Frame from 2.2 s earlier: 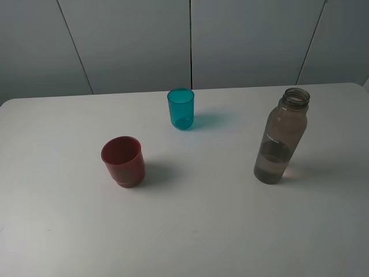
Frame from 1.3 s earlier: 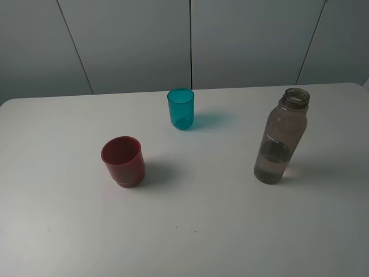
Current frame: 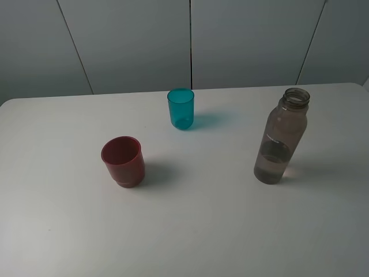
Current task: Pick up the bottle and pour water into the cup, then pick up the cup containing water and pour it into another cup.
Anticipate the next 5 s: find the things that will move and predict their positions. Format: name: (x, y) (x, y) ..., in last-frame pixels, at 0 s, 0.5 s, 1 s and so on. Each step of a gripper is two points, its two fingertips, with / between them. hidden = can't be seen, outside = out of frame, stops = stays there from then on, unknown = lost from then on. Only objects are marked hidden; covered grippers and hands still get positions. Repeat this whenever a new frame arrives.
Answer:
black robot gripper: outside outside outside (329, 145)/(362, 128) (293, 167)/(345, 144) (281, 172)/(335, 145) (280, 173)/(329, 152) (277, 169)/(320, 152) (269, 166)/(311, 149) (259, 163)/(300, 147) (260, 156)/(302, 141)

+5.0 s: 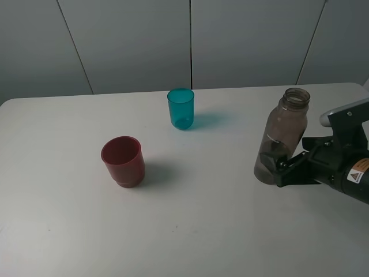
smoky translucent bottle: (281, 137) (281, 137) (281, 137) (281, 137) (281, 137) (281, 137) (281, 137) (281, 137) (281, 137) (281, 136) (278, 113)
black robot gripper: (260, 156)/(302, 140) (259, 154)/(301, 139) (257, 154)/(299, 138) (255, 150)/(296, 137) (253, 147)/(293, 135) (252, 144)/(291, 133) (251, 143)/(291, 132) (248, 147)/(287, 136) (248, 147)/(286, 137) (251, 147)/(283, 138) (251, 126)/(280, 119)

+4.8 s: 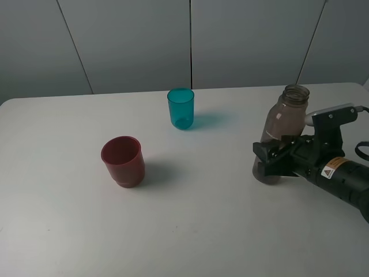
smoky translucent bottle: (280, 136) (276, 89) (269, 50) (238, 58) (220, 64) (217, 63) (220, 60) (216, 59) (216, 64) (221, 65) (221, 67)
black robot gripper: (253, 146)/(281, 138) (249, 104)/(277, 97) (241, 68)/(266, 59) (215, 79)/(236, 69) (203, 87)/(218, 72) (204, 90)/(216, 72) (212, 88)/(221, 68) (213, 88)/(219, 66) (218, 94)/(219, 70) (225, 94)/(223, 71) (229, 95)/(225, 71)

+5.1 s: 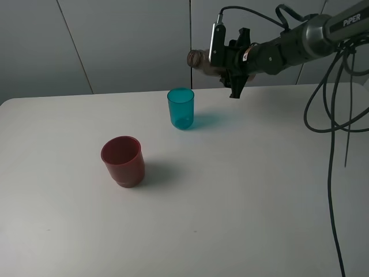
smoky translucent bottle: (221, 67) (215, 69) (214, 69) (214, 70) (214, 68) (213, 64) (213, 60) (213, 59) (213, 58) (212, 56) (212, 55)
black robot gripper: (230, 95)/(225, 72) (226, 99)/(219, 74) (227, 100)/(219, 75) (226, 101)/(219, 76) (227, 98)/(219, 73) (227, 94)/(218, 69) (228, 90)/(218, 66) (229, 88)/(218, 64) (230, 87)/(219, 63) (231, 85)/(219, 61) (232, 83)/(219, 60)

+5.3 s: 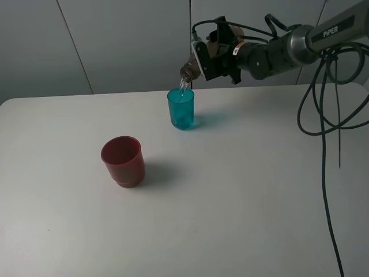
smoky translucent bottle: (212, 54) (212, 50) (210, 47) (209, 45) (206, 44) (203, 47) (210, 54) (223, 61) (236, 69) (248, 70) (257, 70)
black robot gripper: (233, 82)/(219, 59) (233, 78)/(218, 56) (232, 76)/(217, 55) (232, 72)/(215, 52) (231, 71)/(213, 51) (226, 76)/(210, 54) (223, 82)/(215, 61) (223, 85)/(225, 69) (223, 88)/(235, 76) (226, 88)/(246, 79) (233, 91)/(255, 81)

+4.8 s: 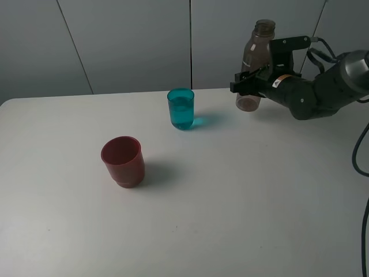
smoky translucent bottle: (255, 66) (262, 79) (269, 80) (284, 80) (291, 82) (288, 86) stops
black robot gripper: (231, 87)/(254, 77) (237, 100)/(259, 90) (242, 99)/(266, 90) (254, 96)/(280, 88) (261, 98)/(286, 89) (259, 102)/(284, 93) (259, 104)/(297, 91) (276, 112)/(313, 91) (245, 116)/(279, 94) (214, 119)/(244, 98) (182, 123)/(210, 102)

